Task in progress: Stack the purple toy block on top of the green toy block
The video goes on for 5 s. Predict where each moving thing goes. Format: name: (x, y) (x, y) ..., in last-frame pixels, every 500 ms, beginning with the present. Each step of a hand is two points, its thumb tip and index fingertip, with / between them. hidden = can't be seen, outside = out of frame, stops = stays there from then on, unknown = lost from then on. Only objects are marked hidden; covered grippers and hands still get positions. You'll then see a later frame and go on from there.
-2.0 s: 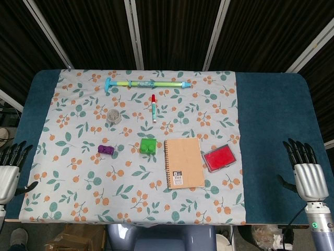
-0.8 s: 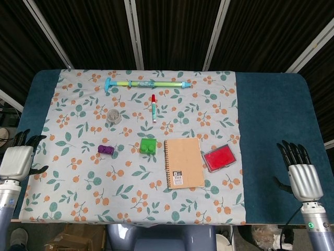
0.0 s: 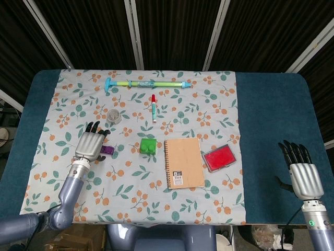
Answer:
left robot hand: (105, 157)/(110, 133) (105, 157)/(108, 139) (108, 159)/(112, 141) (104, 159)/(107, 140) (106, 159)/(109, 142) (106, 158)/(109, 144) stops

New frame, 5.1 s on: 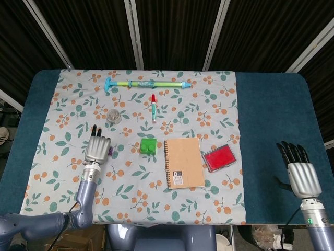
purple toy block: (105, 150) (104, 150) (104, 150) (105, 150) hidden hidden hidden hidden (108, 146) (115, 141) (123, 134)
left robot hand: (105, 155)/(107, 146) (104, 155)/(106, 145) (104, 155)/(107, 145) (106, 155)/(109, 145) (106, 155)/(110, 145) (106, 155)/(110, 145) (106, 154)/(109, 145) (105, 152)/(108, 143) (110, 151)/(112, 141) (117, 147)/(118, 136) (128, 141)/(131, 131)

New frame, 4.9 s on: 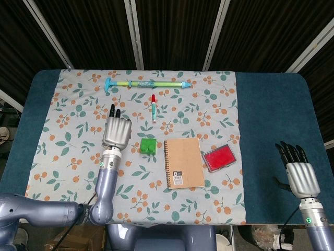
left robot hand: (125, 140)/(128, 130) (141, 146)/(145, 136) (144, 147)/(149, 138) (147, 150)/(151, 141) (148, 152)/(153, 143) (151, 153)/(156, 144) (151, 153)/(157, 145) (149, 153)/(155, 144) (147, 152)/(153, 144) (144, 151)/(151, 142) (141, 152)/(151, 133)

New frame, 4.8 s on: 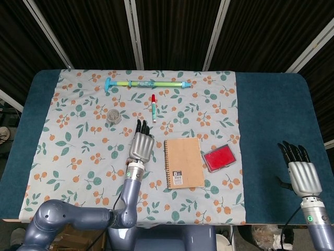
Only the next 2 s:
left robot hand: (144, 152)/(153, 138) (138, 152)/(147, 125) (130, 156)/(142, 123) (119, 164)/(133, 134) (112, 166)/(123, 138)

